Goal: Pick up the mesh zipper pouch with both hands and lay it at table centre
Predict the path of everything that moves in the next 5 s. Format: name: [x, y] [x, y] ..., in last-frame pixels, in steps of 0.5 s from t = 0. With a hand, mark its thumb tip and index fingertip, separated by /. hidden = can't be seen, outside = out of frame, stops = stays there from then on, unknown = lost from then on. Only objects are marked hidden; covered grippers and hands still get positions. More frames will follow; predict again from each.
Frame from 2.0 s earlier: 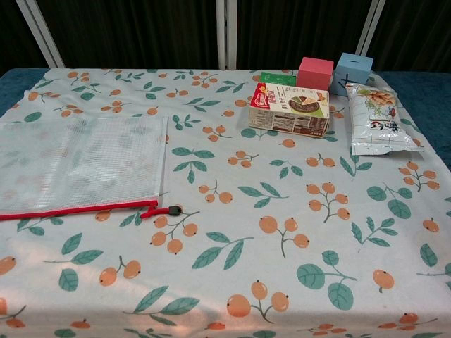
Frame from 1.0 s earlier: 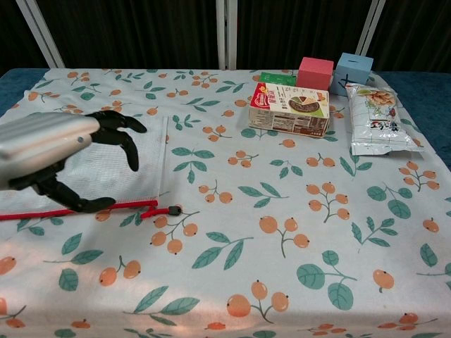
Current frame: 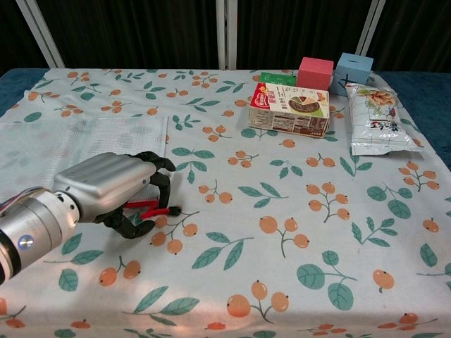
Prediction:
mesh zipper pouch: [72, 165] [70, 164] [69, 164] [66, 158] [74, 148] [87, 142] [86, 138] [84, 139] [83, 140] [83, 143] [79, 136]
left robot hand: [154, 223]/[162, 208] [154, 212]/[156, 207] [163, 205]/[165, 201] [166, 132]/[170, 129] [145, 38]/[148, 35] [95, 11]/[98, 7] [46, 5]/[51, 1] [46, 10]/[50, 6] [44, 10]/[48, 6] [46, 13]/[49, 9] [42, 12]/[46, 8]
right robot hand: outside outside outside outside [408, 66]/[359, 2] [306, 27]/[266, 0] [225, 51]/[181, 1] [142, 70]/[94, 9] [120, 83]/[83, 24] [107, 77]/[82, 41] [94, 64]/[88, 48]

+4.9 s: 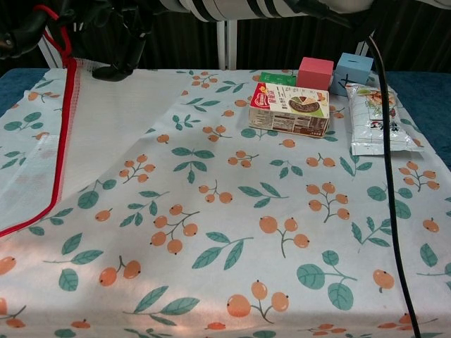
mesh zipper pouch: [79, 144] [79, 108] [117, 78] [147, 58] [160, 51] [171, 43] [179, 38] [184, 42] [181, 43] [186, 57] [221, 108]
left robot hand: [42, 14]/[46, 10] [40, 5]/[44, 2] [52, 6]/[56, 2] [65, 14]/[68, 8] [76, 34]/[78, 28] [81, 75]/[82, 68] [74, 120]/[76, 113] [61, 143]/[64, 136] [51, 151]/[52, 139] [51, 158]/[47, 125] [29, 138]/[9, 106]
right robot hand: [94, 73]/[87, 56] [93, 25]/[91, 16] outside outside outside outside outside outside outside outside [263, 24]/[254, 19]

